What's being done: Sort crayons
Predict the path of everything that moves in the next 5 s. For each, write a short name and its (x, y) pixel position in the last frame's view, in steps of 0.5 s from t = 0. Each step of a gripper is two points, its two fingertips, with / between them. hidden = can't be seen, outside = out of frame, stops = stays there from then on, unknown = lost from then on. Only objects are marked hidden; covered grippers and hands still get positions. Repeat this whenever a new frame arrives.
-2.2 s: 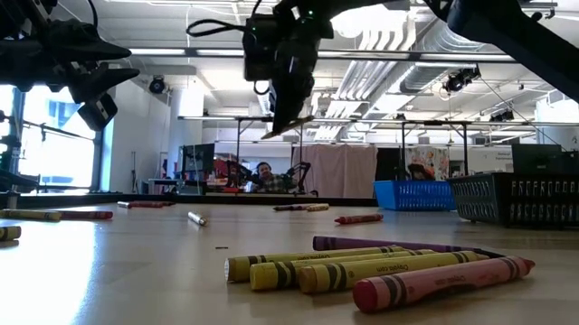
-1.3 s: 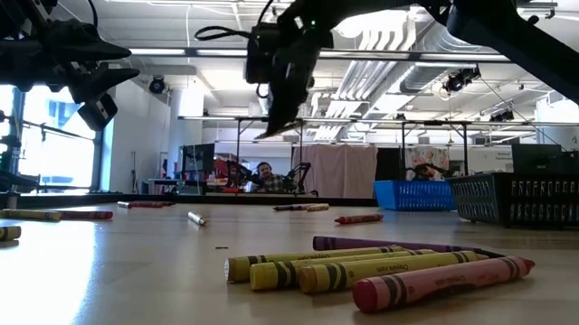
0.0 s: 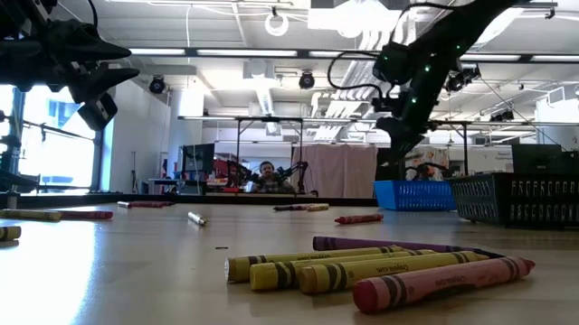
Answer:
yellow crayon: (398, 159) (405, 165) (409, 168) hidden hidden hidden hidden hidden hidden hidden hidden
red crayon: (359, 218) (359, 218) (359, 218) (359, 218) (359, 218) (359, 218) (359, 218) (359, 218) (361, 218) (369, 203) (380, 147)
robot's right gripper: (393, 164)/(393, 164) (404, 168)/(404, 168) (404, 170)/(409, 169) (392, 170)/(396, 169) (365, 189)/(362, 184) (365, 208)/(357, 201) (374, 213)/(361, 206) (363, 232)/(351, 226) (365, 231)/(365, 231) (360, 206)/(359, 206) (380, 148)/(380, 148)

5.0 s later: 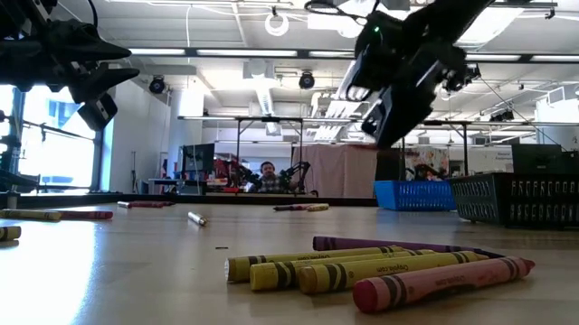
red crayon: (380, 147) (486, 148) (552, 176) hidden hidden hidden hidden hidden hidden hidden hidden
pale yellow crayon: (196, 218) (196, 218) (196, 218) (196, 218) (196, 218) (196, 218) (196, 218) (196, 218) (198, 219) (199, 219) (214, 192)
robot's right gripper: (380, 148)/(380, 148) (492, 147)/(492, 148) (544, 171)/(543, 172) (547, 173)/(545, 173) (513, 167)/(509, 171) (349, 101)/(350, 108) (237, 169)/(243, 172) (185, 165)/(197, 168) (189, 207)/(202, 209) (201, 228)/(214, 228) (208, 218)/(210, 218)

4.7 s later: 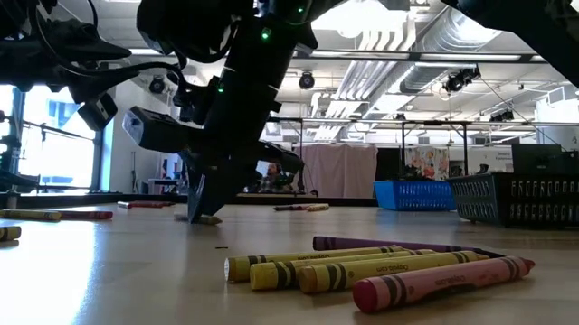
pale yellow crayon: (198, 218) (224, 174) (328, 101) (404, 98) (415, 153) (412, 166) hidden hidden hidden hidden hidden
robot's right gripper: (204, 224)/(208, 224) (232, 173)/(233, 173) (347, 84)/(347, 84) (410, 97)/(410, 97) (416, 161)/(417, 160) (412, 167)/(413, 167) (390, 154)/(396, 155) (367, 105)/(364, 114) (332, 160)/(329, 168) (331, 219)/(337, 221) (356, 218)/(360, 220)

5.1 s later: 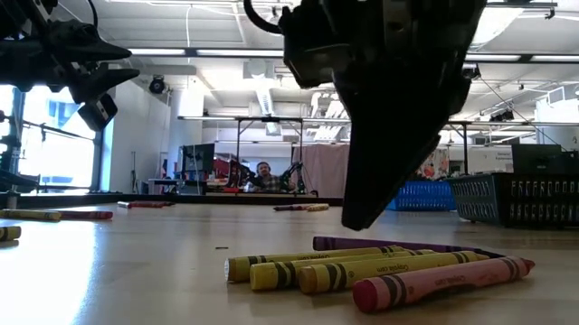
purple crayon: (408, 247) (414, 247) (412, 246) hidden hidden (545, 3) (556, 39) hidden hidden hidden hidden
robot's right gripper: (360, 226)/(364, 227) (370, 268)/(373, 265) (377, 275)/(377, 275) (443, 141)/(442, 142) outside outside/(495, 1) (542, 41)/(542, 41) outside outside outside (473, 50)/(464, 70)

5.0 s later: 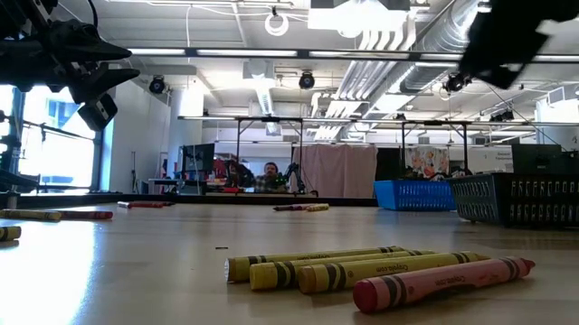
yellow crayon: (317, 262) (317, 262) (317, 262) (317, 262) (317, 262) (317, 262) (318, 262) (316, 257) (309, 248) (359, 74) (385, 124)
yellow crayon: (345, 267) (345, 267) (345, 267) (345, 267) (345, 267) (345, 267) (354, 269) (371, 271) (365, 270) stops
golden yellow crayon: (392, 270) (392, 270) (392, 270) (392, 270) (392, 270) (392, 270) (399, 273) (417, 281) stops
red crayon with pink wrapper: (442, 282) (442, 282) (442, 282) (442, 282) (442, 282) (442, 282) (450, 285) (472, 292) (483, 295) stops
robot's right gripper: (473, 50)/(464, 70) (312, 134)/(312, 139) (286, 144)/(291, 146) (411, 212)/(392, 213) (335, 178)/(320, 179) (312, 213)/(295, 212) (347, 255)/(324, 249) (345, 267)/(327, 261) (325, 245)/(324, 245) (372, 75)/(371, 76) (387, 125)/(386, 125)

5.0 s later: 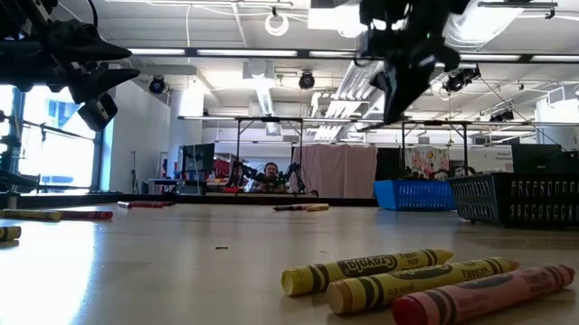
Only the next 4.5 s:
yellow crayon: (385, 124) (402, 151) (412, 179) hidden hidden hidden hidden hidden hidden hidden
yellow crayon: (365, 270) (365, 270) (365, 270) (365, 270) (365, 270) (365, 270) (365, 270) (365, 270) (365, 270) (353, 263)
robot's right gripper: (387, 125)/(386, 125) (404, 154)/(404, 154) (412, 187)/(412, 187) (444, 185)/(445, 185) (421, 173)/(421, 172) (334, 128)/(336, 131) (366, 45)/(353, 58) (349, 153)/(332, 160) (386, 246)/(366, 245) (375, 275)/(360, 269)

